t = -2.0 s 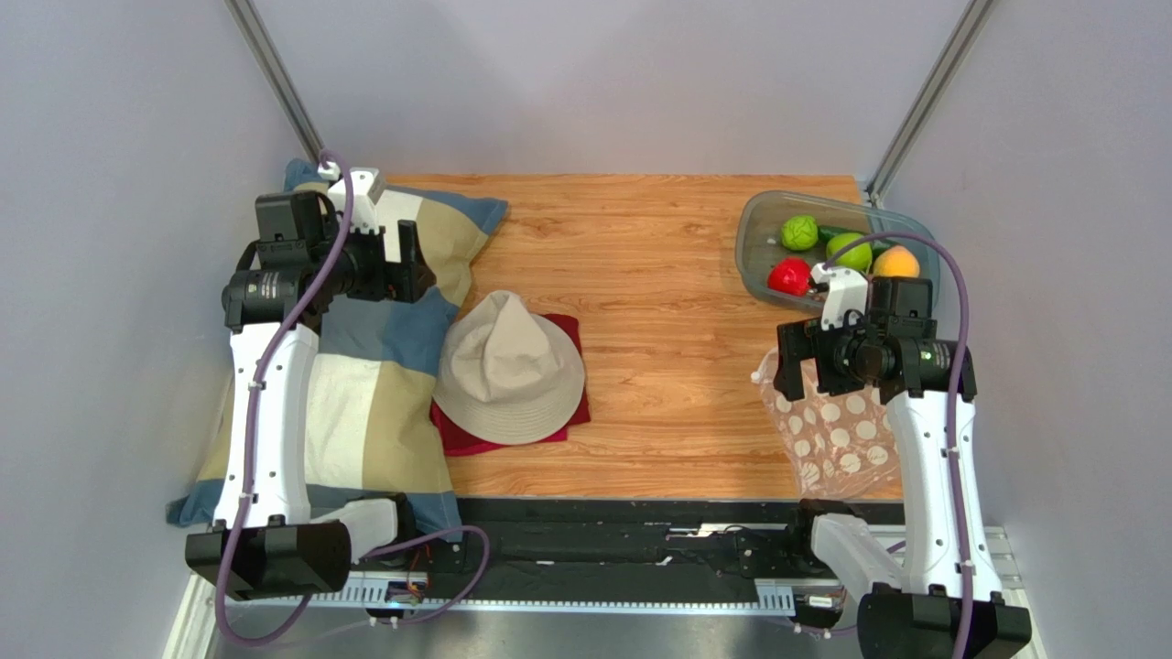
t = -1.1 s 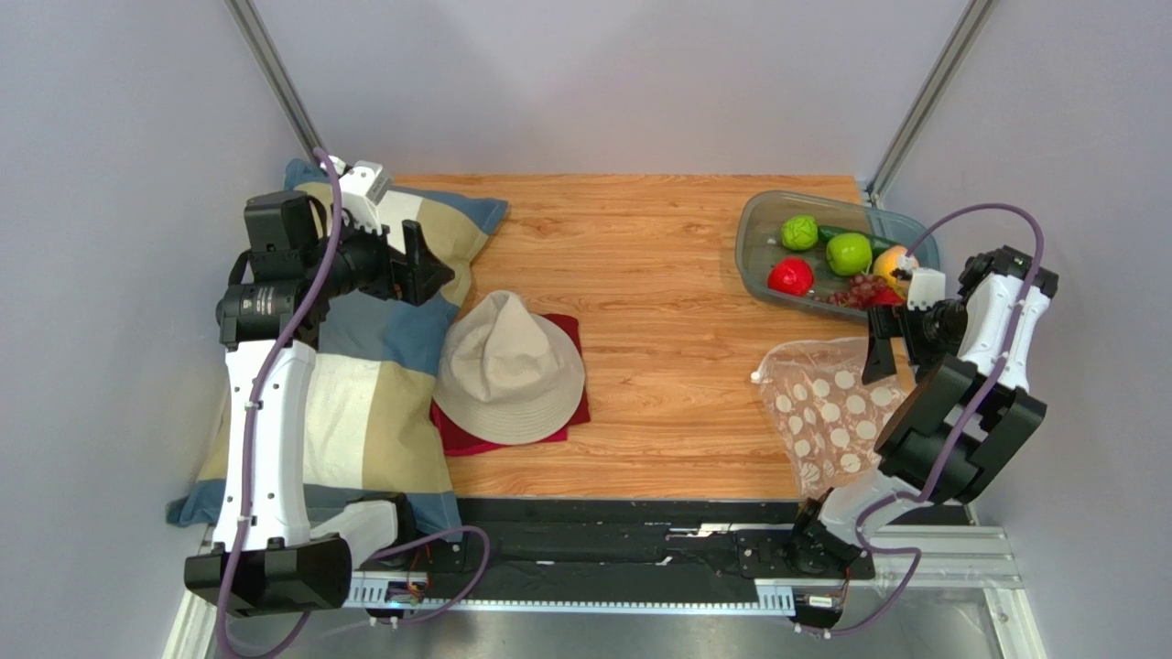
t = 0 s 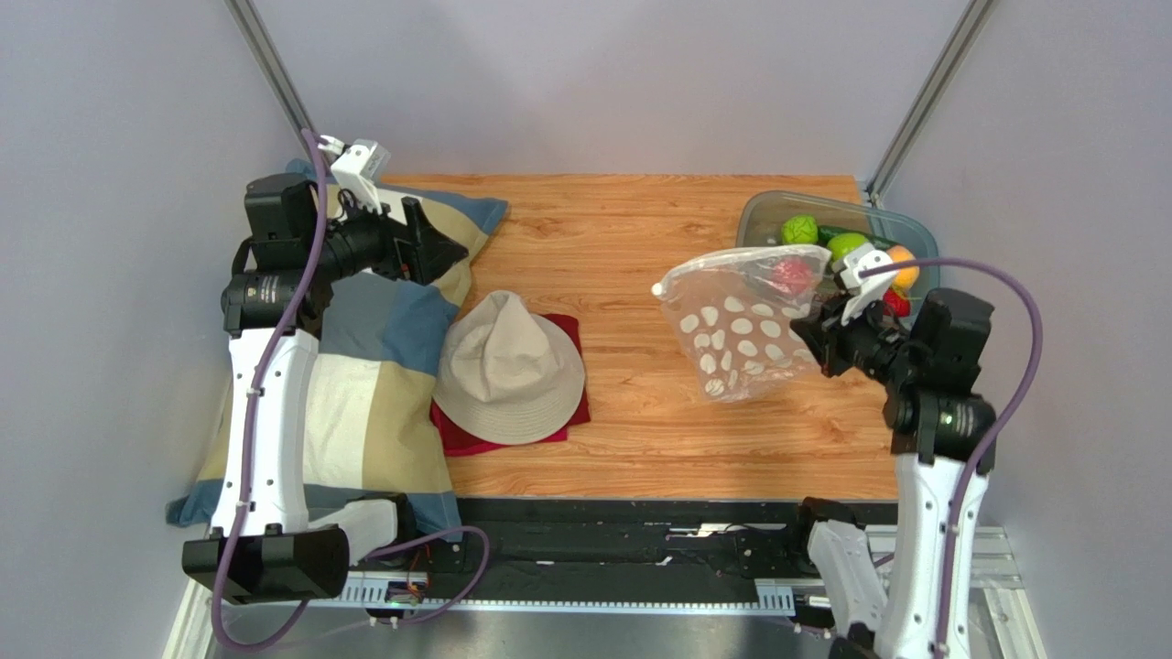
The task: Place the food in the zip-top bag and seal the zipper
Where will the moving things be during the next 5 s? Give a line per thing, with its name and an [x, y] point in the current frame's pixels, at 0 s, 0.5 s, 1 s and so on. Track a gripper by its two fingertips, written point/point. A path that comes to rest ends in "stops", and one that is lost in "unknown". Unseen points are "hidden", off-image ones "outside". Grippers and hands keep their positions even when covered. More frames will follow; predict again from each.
clear dotted zip-top bag: [742, 318] [707, 280] [682, 253] [683, 259] [683, 273] [681, 275] [679, 281] [662, 256] [590, 273] [602, 307] [612, 322]
robot's left gripper: [426, 237]/[466, 249] [484, 230]/[521, 226] [531, 244]/[557, 230] [580, 285]/[599, 245] [614, 314]/[630, 272] [611, 331]/[628, 287] [622, 347]/[636, 307] [602, 269]/[602, 269] [578, 255]/[578, 255] [578, 289]/[578, 289] [592, 296]/[592, 296]
robot's right gripper: [791, 321]/[791, 321] [746, 282]/[746, 282] [715, 262]/[715, 262] [700, 269]/[700, 269] [689, 276]/[689, 276] [692, 274]/[692, 274] [690, 275]/[690, 274] [675, 335]/[703, 288] [654, 370]/[681, 308] [636, 343]/[657, 309] [636, 319]/[636, 318]

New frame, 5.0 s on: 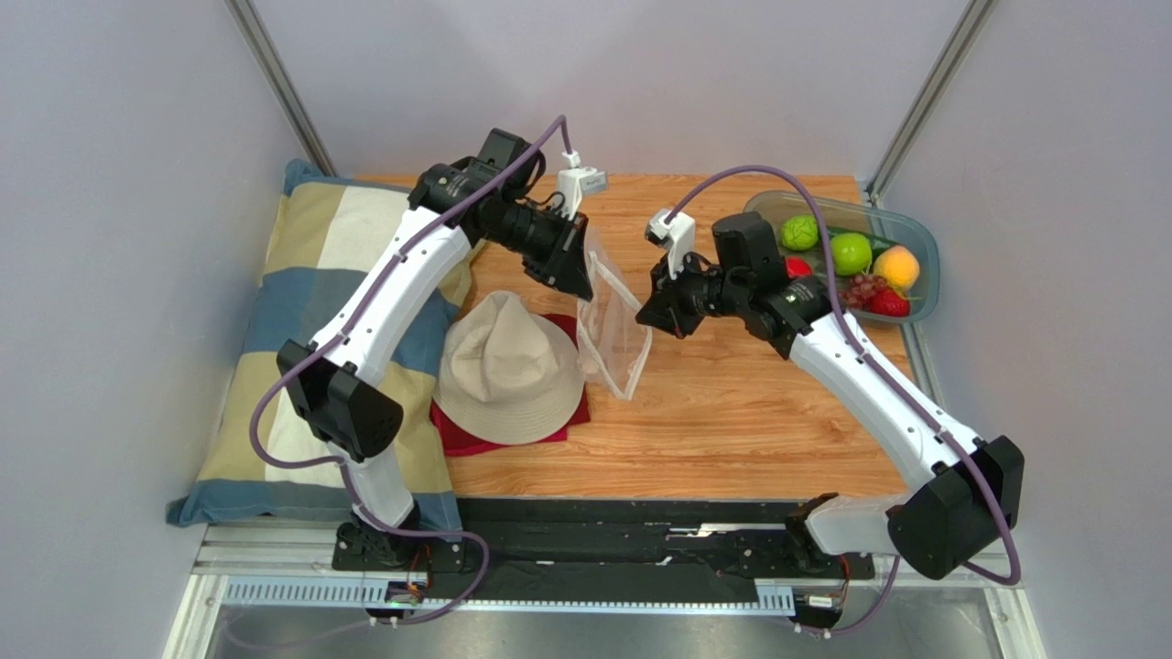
clear dotted zip-top bag: [612, 322] [610, 308] [613, 317] [610, 314] [597, 311] [621, 322] [630, 312] stops
red apple: [789, 276] [789, 276] [789, 276] hidden hidden hidden [789, 276] [793, 278] [791, 280] [790, 279] [765, 230]
robot's left gripper: [592, 296]/[592, 296] [542, 253]/[583, 281] [568, 272]/[574, 276] [568, 278]/[581, 283] [557, 269]/[557, 269] [611, 292]/[611, 292] [631, 280]/[631, 280] [639, 282]/[639, 282] [639, 287]/[639, 287] [639, 285]/[639, 285] [643, 279]/[643, 279]
robot's right gripper: [636, 319]/[636, 318] [625, 314]/[626, 314] [616, 312]/[617, 312] [622, 313]/[622, 313] [655, 312]/[655, 312] [667, 312]/[673, 311] [777, 247]/[817, 249] [784, 271]/[828, 274] [774, 275]/[816, 280] [774, 281]/[809, 286] [757, 227]/[787, 228]

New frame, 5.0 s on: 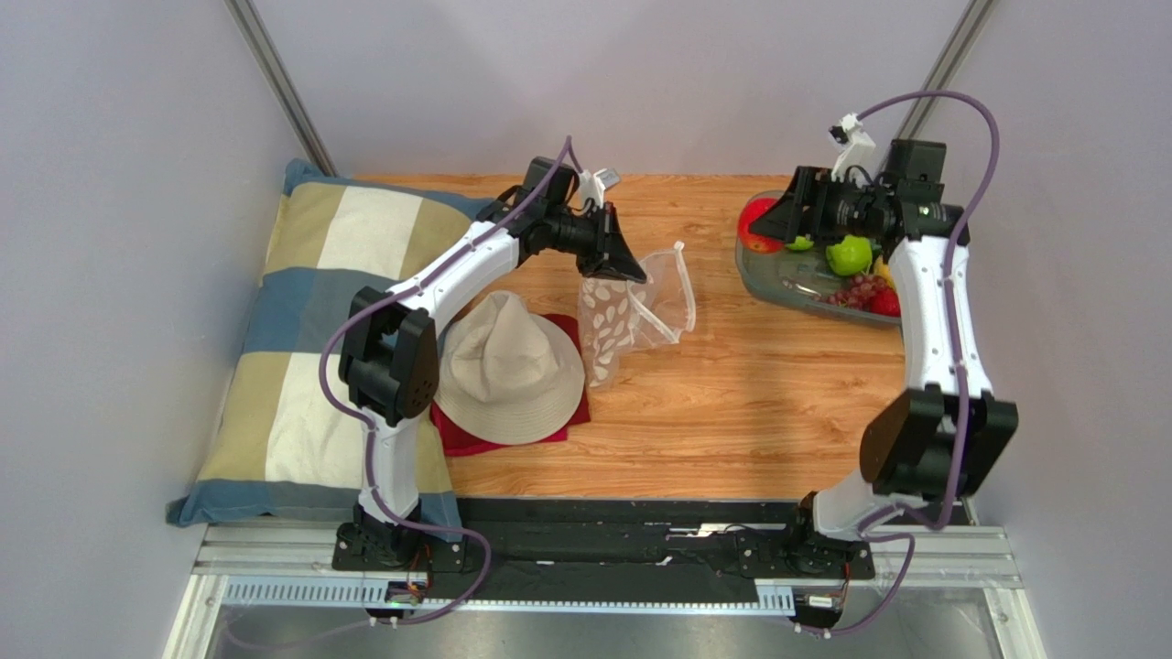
clear dotted zip-top bag: [634, 311] [675, 304] [669, 315] stops
red apple: [762, 225] [678, 271] [665, 287] [670, 327] [668, 328] [668, 328] [668, 328] [668, 328] [668, 332] [672, 338] [679, 325]
green apple: [848, 254] [848, 254] [848, 254] [848, 254] [847, 254] [845, 253] [840, 244] [802, 207] [660, 285] [664, 338] [662, 361]
robot's left gripper: [645, 277]/[645, 277] [657, 256]/[657, 256] [645, 271]/[645, 271] [642, 272]/[642, 272] stops
robot's right gripper: [751, 228]/[781, 228] [671, 280]/[696, 269] [651, 302]/[684, 285] [740, 212]/[781, 204] [818, 234]/[866, 234] [826, 251]/[873, 246] [832, 255]/[864, 250] [794, 190]/[827, 182] [657, 297]/[678, 275] [655, 284]/[687, 254] [767, 215]/[808, 214]

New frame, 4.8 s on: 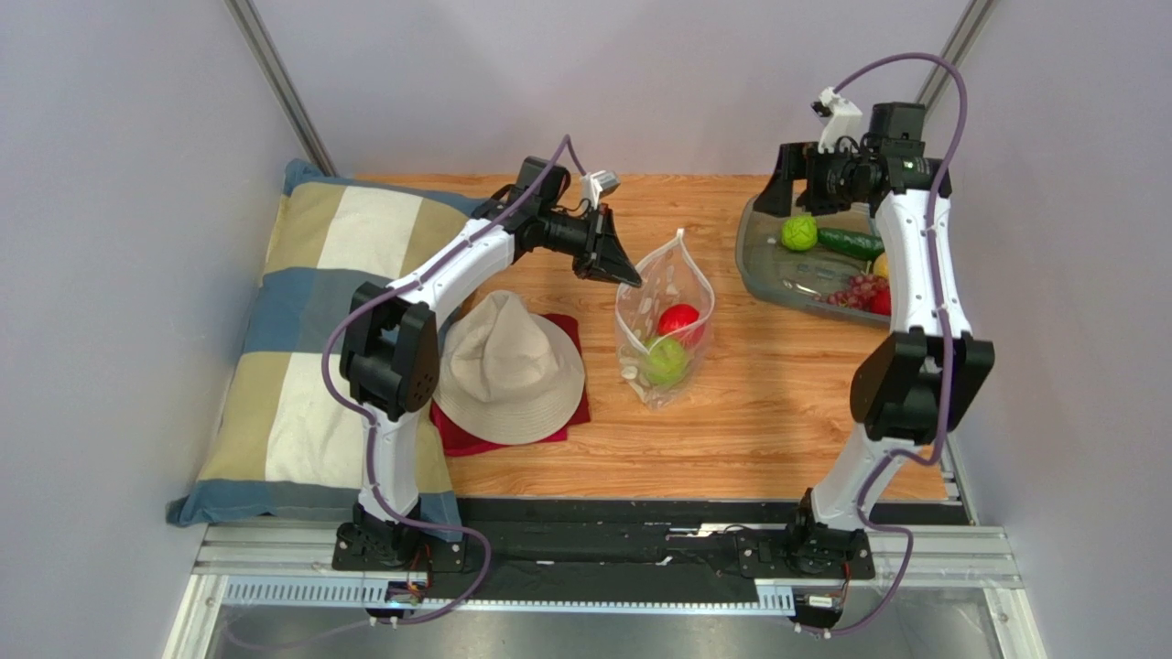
red apple: [679, 324] [678, 326] [678, 326] [676, 326] [676, 326] [676, 328] [672, 328] [643, 313] [660, 304] [683, 339] [674, 330]
green apple: [663, 361] [661, 362] [660, 362] [659, 362] [659, 362] [661, 362] [656, 366] [630, 355] [648, 345] [667, 378] [674, 372]
small bumpy green fruit: [798, 232] [798, 232] [797, 232] [803, 225] [748, 187] [652, 288] [638, 350] [618, 355] [636, 348] [643, 370] [646, 369]
robot's right gripper: [754, 206]/[793, 202] [776, 222]/[820, 220] [776, 230]/[817, 228] [788, 227]/[814, 224] [734, 186]/[759, 175] [643, 298]/[658, 281] [665, 262]/[695, 240] [679, 272]/[710, 267] [689, 293]/[689, 293] [679, 300]/[679, 300] [728, 249]/[758, 250]

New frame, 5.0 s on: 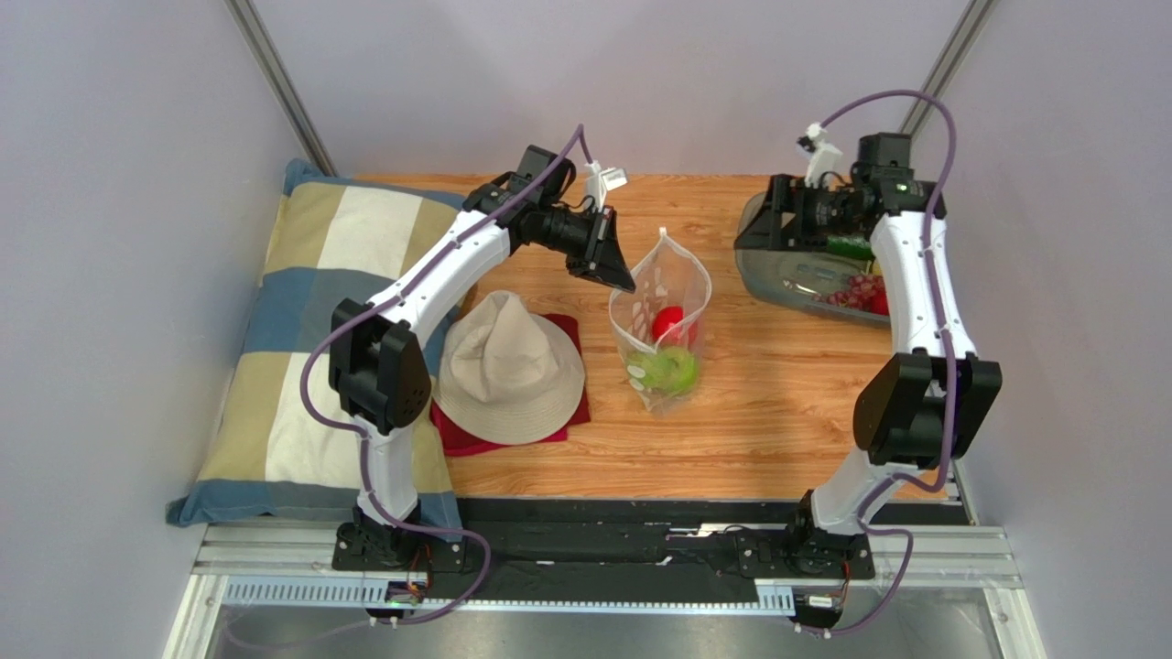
bunch of red grapes: [853, 293] [853, 293] [853, 293] [852, 295] [848, 265] [800, 215] [675, 263] [656, 283] [657, 320] [657, 335] [656, 335]
robot's right gripper: [738, 244]/[768, 245] [833, 260]/[874, 253] [842, 288]/[882, 280] [858, 281]/[859, 281] [869, 231]/[871, 230] [805, 164]/[807, 163] [669, 226]/[670, 223] [636, 257]/[636, 255] [641, 288]/[652, 230] [824, 203]/[872, 197] [867, 267]/[915, 270]

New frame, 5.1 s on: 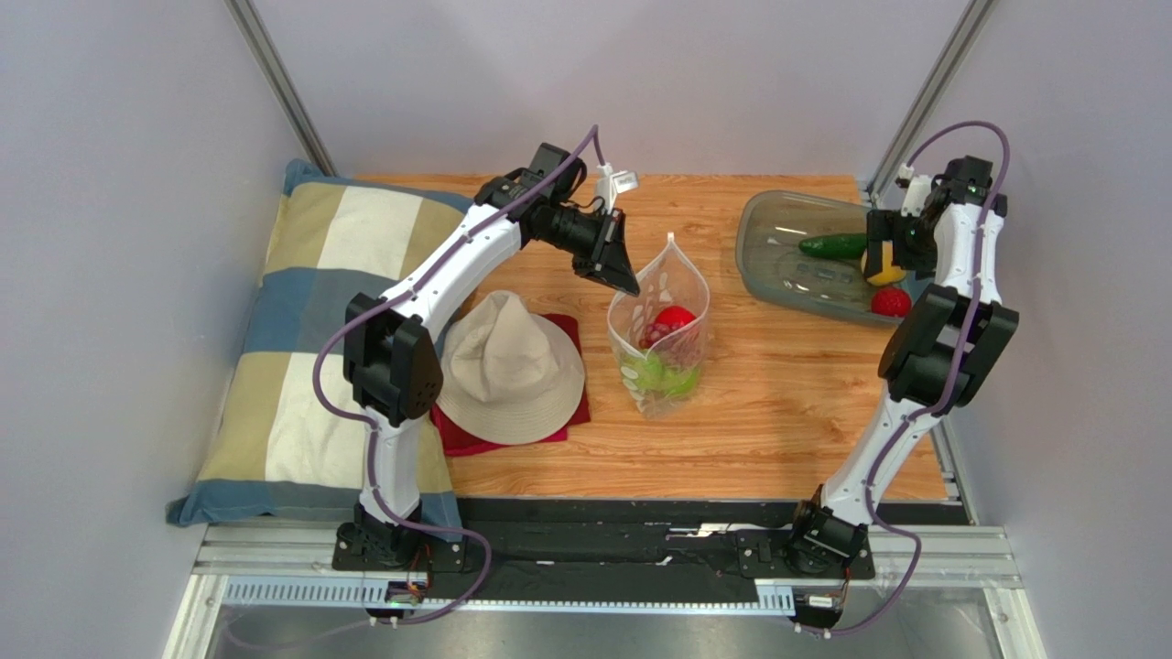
red strawberry: [890, 302] [879, 299] [852, 250] [765, 233] [655, 280] [673, 309] [687, 306] stops
orange fruit: [883, 264] hidden [883, 264] [883, 264] [883, 264] [883, 264] [883, 264] [883, 264] [880, 261] [875, 252] [870, 236]
robot's right gripper: [869, 276]/[917, 277] [857, 305]/[898, 306] [854, 287]/[880, 288] [704, 227]/[723, 209] [663, 298]/[679, 276] [665, 289]/[697, 252] [825, 220]/[870, 221] [864, 250]/[910, 255] [860, 267]/[904, 268] [861, 268]/[892, 267] [840, 207]/[874, 204]

